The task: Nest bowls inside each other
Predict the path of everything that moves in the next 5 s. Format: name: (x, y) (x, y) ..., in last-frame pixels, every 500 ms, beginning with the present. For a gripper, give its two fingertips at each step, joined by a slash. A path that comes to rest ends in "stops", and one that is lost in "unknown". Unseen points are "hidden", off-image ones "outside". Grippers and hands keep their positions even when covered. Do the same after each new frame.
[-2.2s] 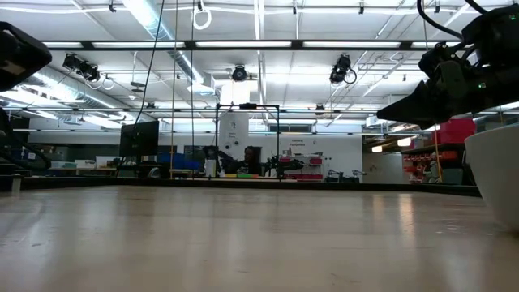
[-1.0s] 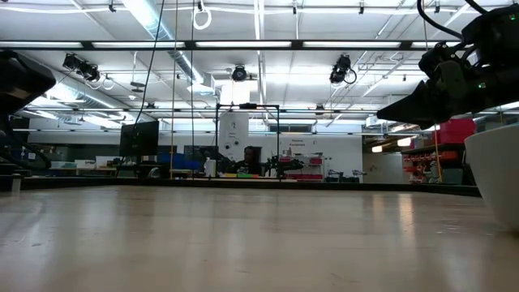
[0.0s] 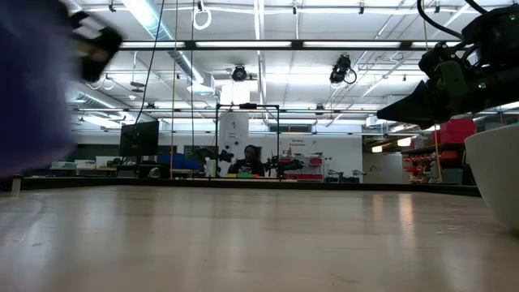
purple bowl: (24, 89) (228, 64) (431, 39) hidden hidden hidden hidden (495, 134) (485, 105) (480, 142) (480, 144)
large white bowl: (500, 174) (500, 174) (500, 174) (489, 176) (477, 178) (477, 178) (477, 178) (473, 178) (472, 178) (467, 179) (467, 179)
blue bowl: hidden hidden hidden hidden (485, 152) (485, 154) hidden hidden (478, 130) hidden hidden
robot's left gripper: (46, 91)/(46, 91) outside outside outside outside outside outside (517, 147)/(517, 147) (516, 150)/(517, 150) (502, 151)/outside (499, 67)/outside

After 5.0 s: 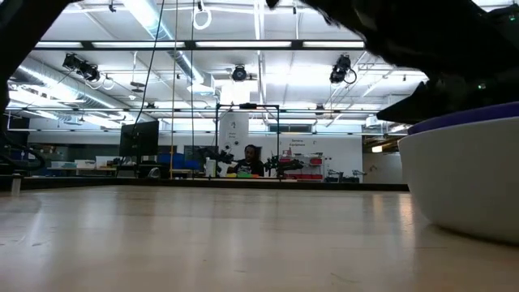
robot's left gripper: (499, 67)/outside (326, 32)/(313, 18) (173, 42)/(151, 27) (101, 57)/(59, 39) (55, 36)/outside outside (53, 55)/outside (52, 39)/outside (79, 59)/(20, 36) (118, 76)/(81, 59) (126, 76)/(93, 61)

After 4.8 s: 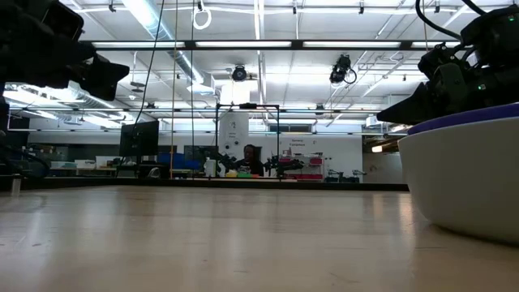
robot's left gripper: (127, 71)/(94, 54) (125, 83)/(92, 68) (124, 86)/(91, 70) (124, 88)/(92, 72) (125, 89)/(93, 74) (129, 91)/(102, 78) (125, 81)/(92, 67) (127, 76)/(102, 60) (128, 63)/(102, 45) (117, 44)/(80, 22) (114, 46)/(74, 23)
robot's right gripper: (377, 117)/(377, 117) (376, 109)/(376, 110) (387, 92)/(386, 92) (414, 86)/(413, 87) (404, 78)/(403, 79) (404, 78)/(403, 79) (404, 78)/(403, 79) (406, 79)/(405, 80) (407, 79)/(405, 80) (406, 76)/(405, 77) (411, 69)/(409, 71)

